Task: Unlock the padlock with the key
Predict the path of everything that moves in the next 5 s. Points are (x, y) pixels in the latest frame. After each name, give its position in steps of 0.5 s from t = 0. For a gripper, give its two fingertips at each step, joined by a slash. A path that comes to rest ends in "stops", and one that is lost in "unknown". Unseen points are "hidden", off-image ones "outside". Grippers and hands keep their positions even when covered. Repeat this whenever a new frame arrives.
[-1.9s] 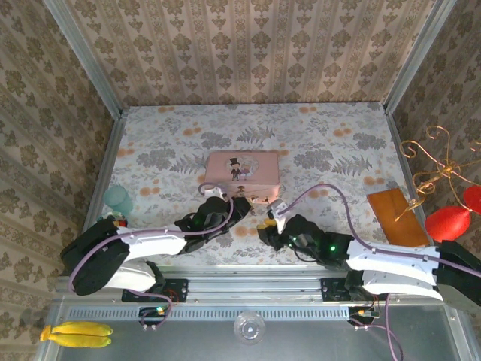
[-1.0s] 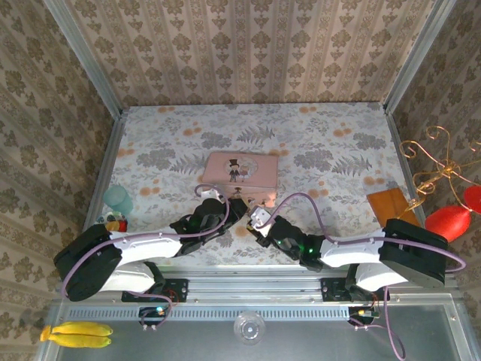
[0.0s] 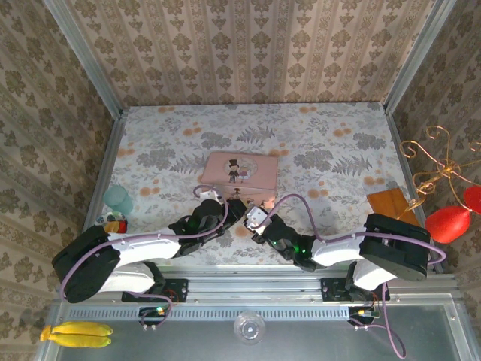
pink tin box: (240, 178) (240, 178) (240, 178) (242, 177) (237, 176) (241, 175) (250, 175) (249, 176) (247, 176) (247, 176) (252, 173)
small metal key: (248, 215) (248, 215) (249, 215) (251, 215) (240, 219) (239, 221) (244, 221) (241, 220) (240, 220) (238, 222) (241, 219)
robot's left gripper: (244, 205)/(245, 203) (244, 204)/(245, 203) (245, 204)/(246, 203) (247, 206)/(248, 205) (234, 206)/(236, 205) (238, 210)/(241, 210) (240, 211)/(243, 210) (232, 211)/(238, 211) (214, 208)/(223, 208) (189, 197)/(200, 196) (191, 203)/(203, 201)
robot's right gripper: (247, 216)/(253, 210) (248, 215)/(250, 212) (250, 215)/(252, 213) (252, 218)/(253, 218) (258, 212)/(269, 212) (263, 211)/(277, 212) (263, 210)/(277, 211) (257, 210)/(270, 211) (244, 214)/(256, 213) (234, 220)/(246, 218) (249, 207)/(261, 205)

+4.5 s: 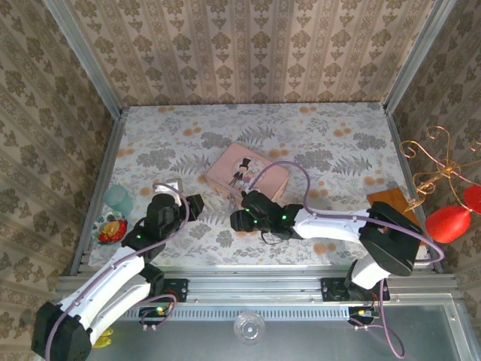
pink tin box: (247, 176) (252, 173) (257, 171) (259, 170) (259, 170) (259, 170) (259, 170) (259, 170) (259, 170) (260, 170) (266, 167)
brass padlock: (235, 211) (241, 209) (246, 207) (247, 206) (246, 205) (245, 205) (245, 204) (246, 205) (249, 205) (255, 206) (265, 205)
small metal key: (238, 222) (241, 219) (244, 216) (244, 215) (242, 214) (241, 213) (241, 212) (241, 214) (245, 215) (253, 217) (263, 216)
robot's left gripper: (189, 197)/(200, 196) (191, 203)/(203, 201) (201, 185)/(214, 184) (209, 171)/(222, 170) (219, 165)/(231, 164) (218, 166)/(229, 165) (218, 167)/(229, 166) (218, 167)/(229, 166) (218, 167)/(230, 165) (219, 167)/(231, 165) (225, 169)/(237, 168)
robot's right gripper: (234, 220)/(246, 218) (249, 207)/(261, 205) (253, 211)/(262, 210) (248, 212)/(257, 212) (246, 212)/(253, 212) (253, 212)/(256, 212) (244, 208)/(255, 208) (241, 207)/(251, 207) (246, 208)/(250, 208) (255, 209)/(257, 209) (267, 206)/(268, 207)

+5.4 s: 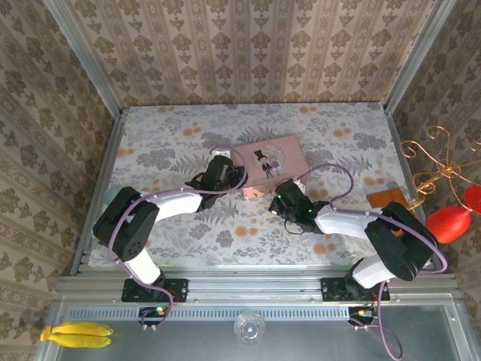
brass padlock: (275, 202) (278, 202) (280, 201) (283, 197) (286, 194) (288, 191) (289, 188) (294, 184) (305, 181) (309, 193) (305, 216)
small metal key: (274, 212) (276, 211) (279, 211) (280, 206) (283, 203) (284, 199) (285, 195) (292, 191) (304, 189) (308, 202) (302, 224)
robot's left gripper: (231, 172)/(243, 171) (232, 172)/(247, 171) (237, 170)/(253, 169) (239, 172)/(254, 171) (243, 175)/(258, 173) (244, 175)/(259, 173) (245, 176)/(260, 174) (246, 176)/(261, 174) (245, 175)/(260, 173) (226, 183)/(243, 186) (203, 203)/(219, 208)
robot's right gripper: (276, 203)/(277, 203) (278, 201)/(278, 202) (281, 202)/(281, 202) (284, 200)/(284, 200) (288, 197)/(288, 197) (288, 194)/(289, 195) (289, 193)/(289, 193) (295, 183)/(296, 184) (307, 185)/(307, 186) (312, 193)/(313, 194) (304, 218)/(304, 218)

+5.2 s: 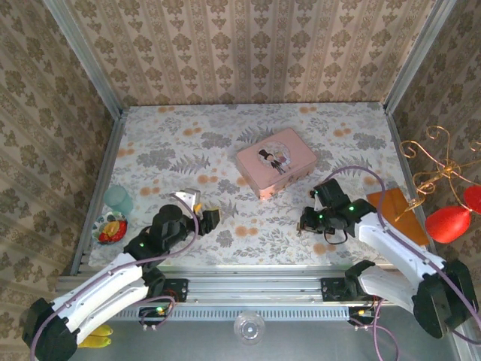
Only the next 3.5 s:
small metal key: (299, 233) (299, 237) (305, 239) (309, 240) stops
robot's left gripper: (201, 204)/(218, 209) (201, 205)/(218, 210) (199, 205)/(216, 210) (175, 189)/(203, 193) (155, 174)/(185, 176) (143, 182)/(171, 182) (142, 166)/(169, 166) (140, 170)/(166, 168)
robot's right gripper: (302, 225)/(302, 225) (302, 230)/(302, 230) (303, 227)/(312, 229) (305, 179)/(319, 180) (311, 170)/(339, 170) (318, 177)/(347, 175) (325, 169)/(352, 169) (323, 169)/(349, 170)

